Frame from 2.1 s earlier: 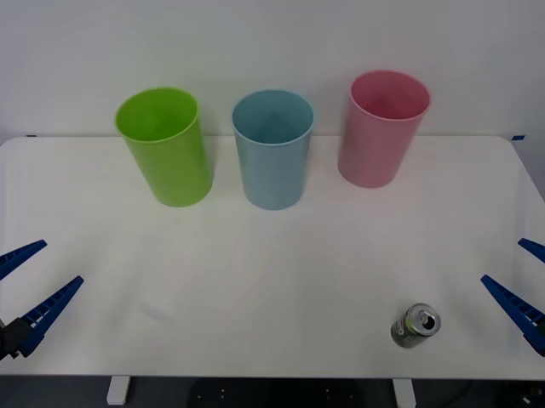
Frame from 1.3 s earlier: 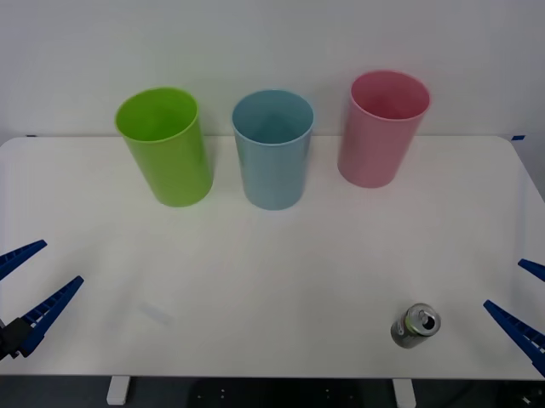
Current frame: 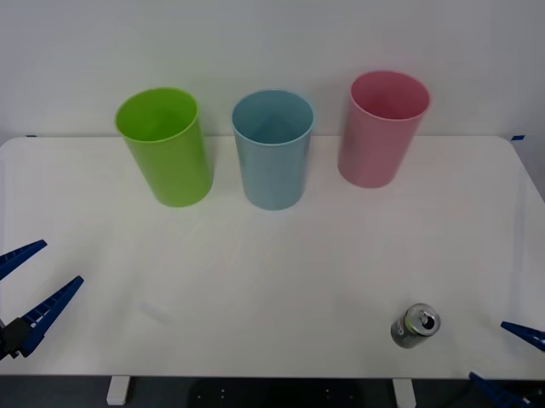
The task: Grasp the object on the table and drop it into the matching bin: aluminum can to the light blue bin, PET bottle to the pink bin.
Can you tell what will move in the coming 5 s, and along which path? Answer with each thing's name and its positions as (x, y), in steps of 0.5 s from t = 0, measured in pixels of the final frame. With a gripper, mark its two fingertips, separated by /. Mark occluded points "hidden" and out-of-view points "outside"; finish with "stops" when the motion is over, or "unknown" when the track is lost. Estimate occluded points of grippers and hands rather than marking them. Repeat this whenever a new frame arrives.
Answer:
aluminum can: (415, 326) (415, 326) (415, 326) (415, 326) (415, 326) (416, 323) (416, 313) (412, 292) (409, 258) (404, 215) (386, 169)
robot's right gripper: (476, 374)/(505, 327) (449, 373)/(476, 328) (422, 358)/(451, 318) (399, 346)/(431, 308) (387, 335)/(419, 299) (396, 319)/(408, 306) (400, 309)/(402, 307) (394, 284)/(396, 282) (390, 253)/(392, 250) (384, 210)/(386, 208) (365, 160)/(368, 158)

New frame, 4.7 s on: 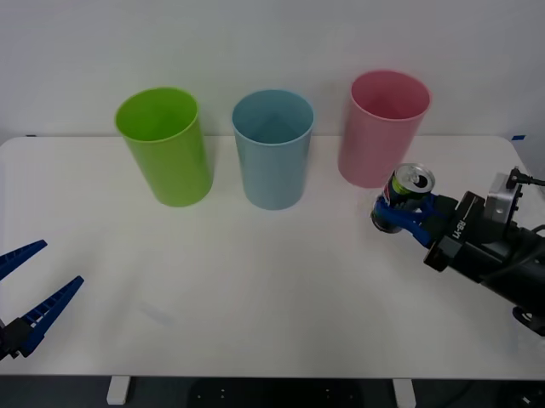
aluminum can: (402, 198) (378, 154) (339, 118) (301, 84) (284, 73) hidden hidden (277, 153) hidden hidden hidden
robot's right gripper: (380, 191)/(382, 188) (357, 147)/(359, 145) (319, 109)/(322, 107) (287, 80)/(290, 78) (268, 68)/(271, 67) (266, 69)/(270, 68) (249, 76)/(286, 61) (255, 80)/(295, 63) (284, 112)/(324, 87) (339, 179)/(374, 142) (398, 235)/(430, 190)

